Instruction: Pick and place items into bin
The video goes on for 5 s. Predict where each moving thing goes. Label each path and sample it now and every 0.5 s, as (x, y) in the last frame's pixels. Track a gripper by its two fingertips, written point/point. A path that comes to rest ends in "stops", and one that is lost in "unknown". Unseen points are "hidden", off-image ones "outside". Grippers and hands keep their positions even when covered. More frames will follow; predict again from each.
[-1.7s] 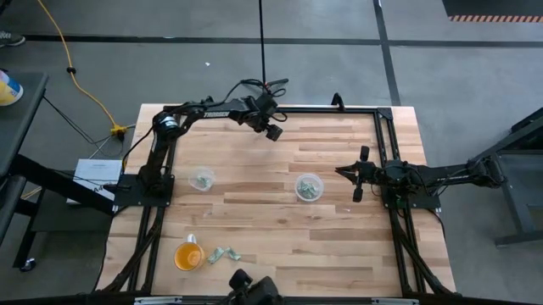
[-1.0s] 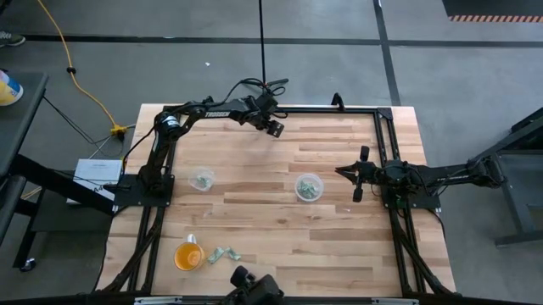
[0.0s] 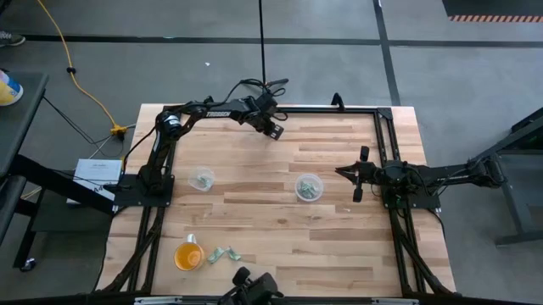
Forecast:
robot's left gripper: (270, 130)/(272, 132) (266, 131)/(267, 132) (236, 147)/(237, 148) (204, 162)/(205, 162) (202, 176)/(203, 177) (204, 168)/(212, 175) (245, 192)/(246, 203) (245, 230)/(242, 242) (238, 241)/(235, 253) (235, 246)/(232, 257) (234, 247)/(232, 256)

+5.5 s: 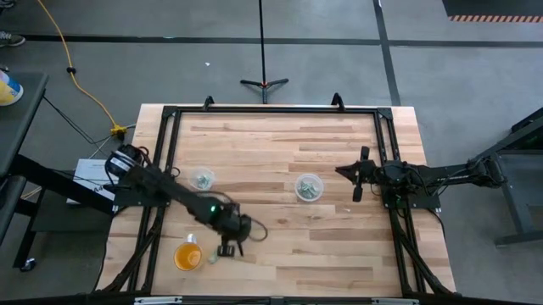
robot's left gripper: (238, 235)/(238, 238) (222, 197)/(222, 198) (203, 178)/(203, 180) (205, 175)/(206, 184) (235, 208)/(236, 215) (220, 246)/(221, 248) (219, 252)/(224, 262) (215, 249)/(224, 263) (215, 254)/(218, 261) (226, 242)/(226, 244) (216, 187)/(216, 188)

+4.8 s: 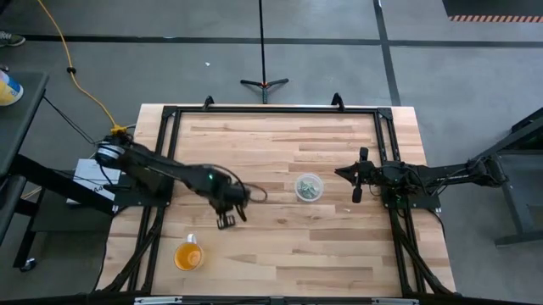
robot's left gripper: (228, 208)/(229, 210) (207, 172)/(208, 174) (204, 168)/(206, 174) (247, 153)/(248, 160) (226, 168)/(226, 171) (216, 173)/(216, 174) (214, 174)/(214, 176) (214, 175)/(214, 176) (215, 171)/(214, 178) stops

